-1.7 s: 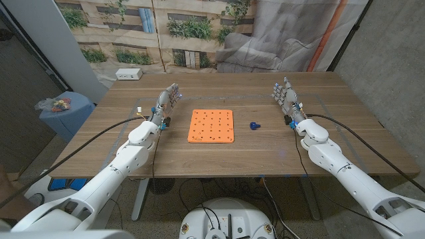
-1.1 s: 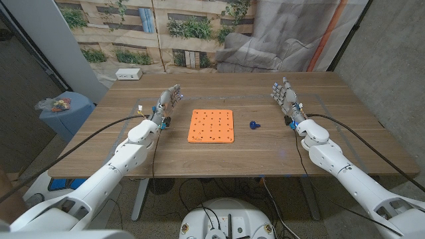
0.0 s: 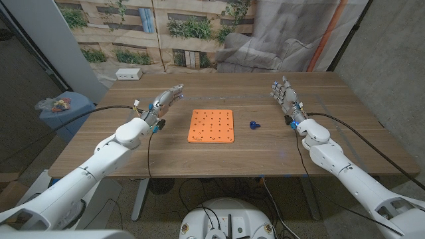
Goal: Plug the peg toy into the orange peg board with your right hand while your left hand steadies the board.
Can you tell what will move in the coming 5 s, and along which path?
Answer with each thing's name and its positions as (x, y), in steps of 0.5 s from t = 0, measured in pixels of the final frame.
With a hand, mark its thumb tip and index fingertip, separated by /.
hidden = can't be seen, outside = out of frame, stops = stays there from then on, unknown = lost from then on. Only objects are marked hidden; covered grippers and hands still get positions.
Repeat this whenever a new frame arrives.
left hand: (183, 86)/(182, 86) (187, 94)/(185, 90) (190, 103)/(188, 94) (196, 114)/(193, 101) (199, 122)/(199, 110) (201, 128)/(203, 117) (203, 135)/(206, 123) (204, 139)/(207, 127) stops
right hand: (284, 76)/(275, 82) (284, 76)/(275, 82) (283, 76)/(274, 81) (283, 76)/(275, 81) (285, 76)/(276, 80) (285, 75)/(277, 80) (285, 75)/(277, 79) (282, 74)/(275, 78) (273, 76)/(269, 77) (266, 84)/(264, 79) (261, 95)/(261, 84)

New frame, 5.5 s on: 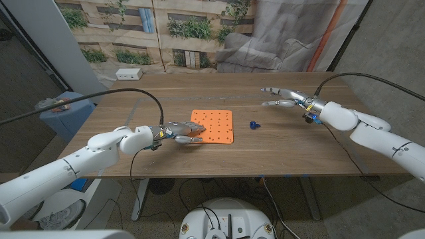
right hand: (262, 104)/(260, 90) (263, 109)/(260, 94) (264, 114)/(259, 98) (260, 119)/(257, 103) (260, 122)/(256, 105) (258, 125)/(254, 107) (257, 127)/(253, 110) (256, 128)/(252, 112) (255, 129)/(251, 114) (255, 129)/(251, 116) (254, 129)/(251, 118)

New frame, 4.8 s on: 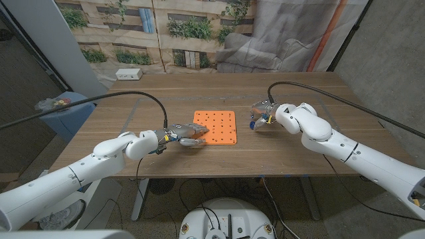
blue peg toy: (254, 125) (254, 125) (254, 125) (254, 124) (254, 124) (254, 124) (254, 123) (253, 120) (251, 116) (246, 113) (241, 110)
right hand: (254, 129)/(251, 118) (254, 129)/(252, 119) (254, 129)/(252, 120) (254, 128)/(252, 119) (254, 128)/(252, 119) (254, 128)/(252, 119) (254, 127)/(253, 119) (253, 123)/(253, 116) (251, 119)/(251, 112) (246, 116)/(247, 109) (241, 112)/(242, 106)

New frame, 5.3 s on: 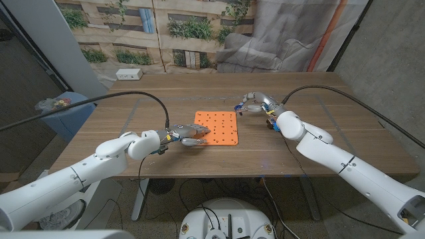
blue peg toy: (238, 109) (235, 108) (230, 108) (226, 109) (224, 109) (224, 111) (224, 111) (225, 113) (226, 114) stops
right hand: (238, 110)/(240, 105) (235, 109)/(236, 104) (230, 110)/(232, 104) (227, 110)/(229, 105) (224, 110)/(227, 105) (224, 112)/(227, 107) (224, 113)/(227, 108) (225, 114)/(228, 109) (225, 116)/(228, 111) stops

